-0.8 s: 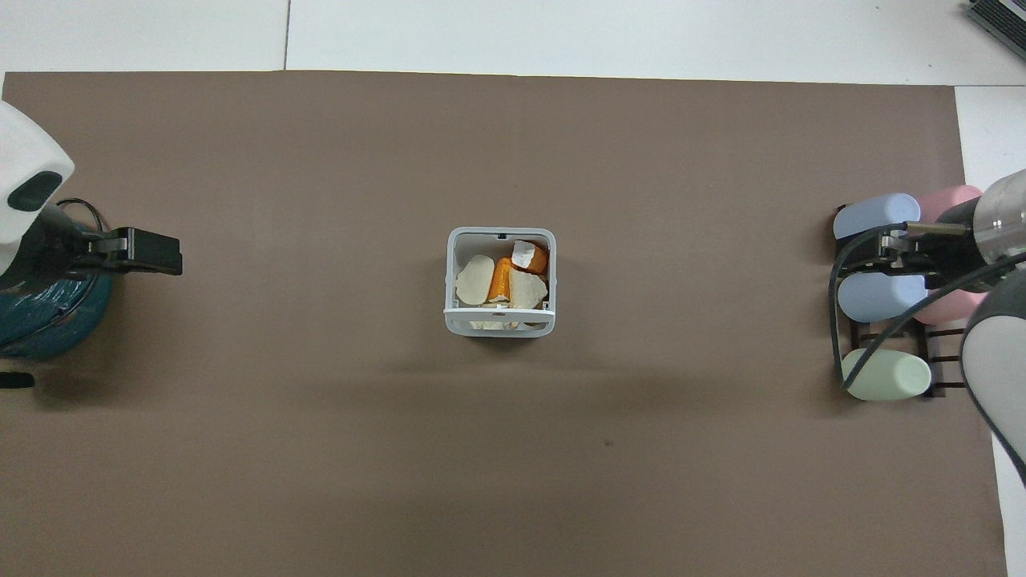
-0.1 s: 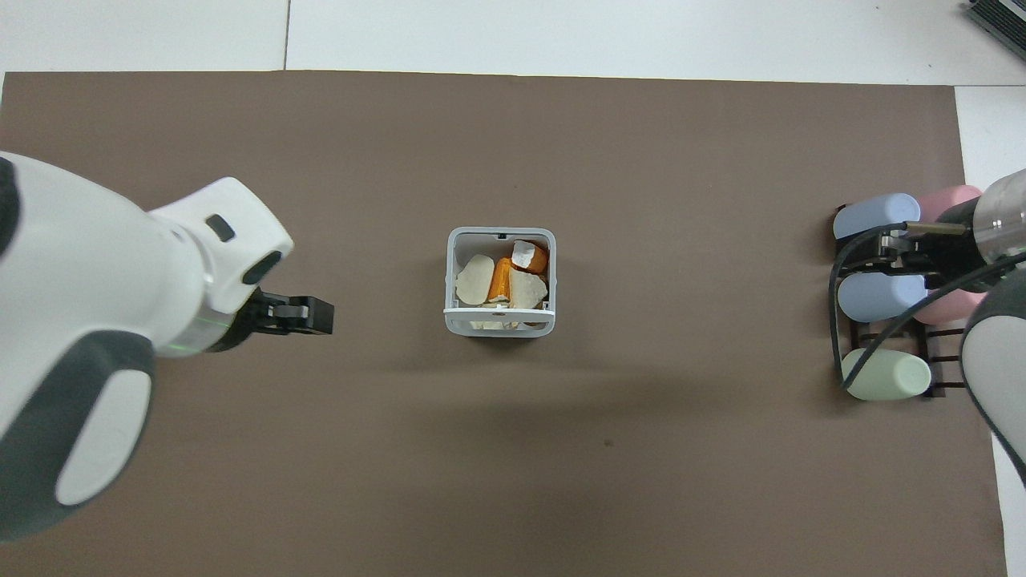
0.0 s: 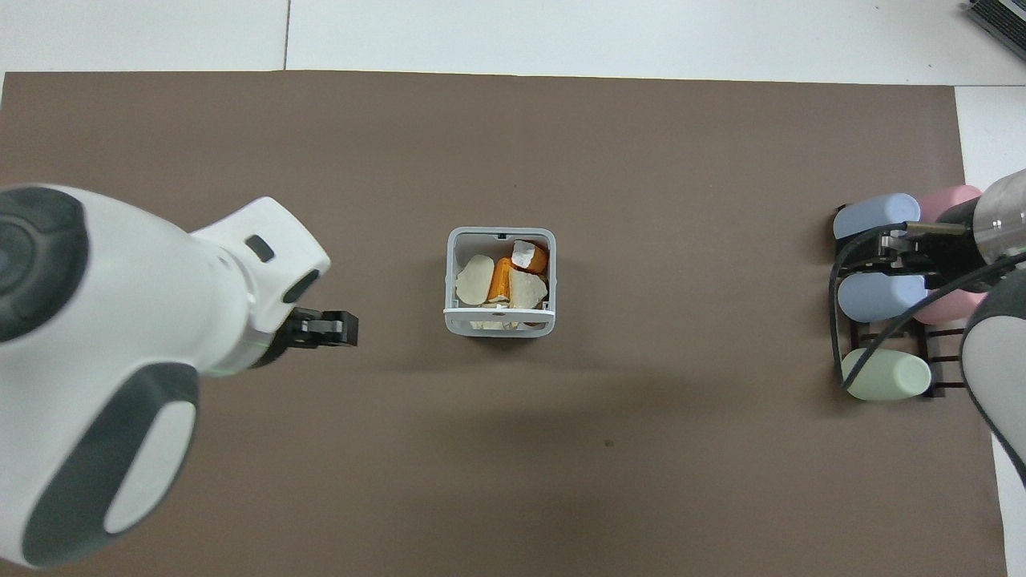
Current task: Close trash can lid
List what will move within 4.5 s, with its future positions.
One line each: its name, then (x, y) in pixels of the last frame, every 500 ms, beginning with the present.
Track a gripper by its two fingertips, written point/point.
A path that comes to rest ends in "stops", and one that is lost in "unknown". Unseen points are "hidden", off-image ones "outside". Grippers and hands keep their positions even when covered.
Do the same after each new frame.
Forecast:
white trash can lid: (500, 321) (500, 321) (500, 319) (500, 307) (500, 289) stops
left gripper: (356, 325)/(356, 335) (500, 402)/(500, 414) (546, 370)/(547, 379) (554, 311)/(557, 319) (538, 263)/(540, 271) (534, 251)/(535, 259) (500, 217)/(502, 225) (375, 167)/(375, 176) (261, 174)/(261, 185) (166, 187)/(166, 199)

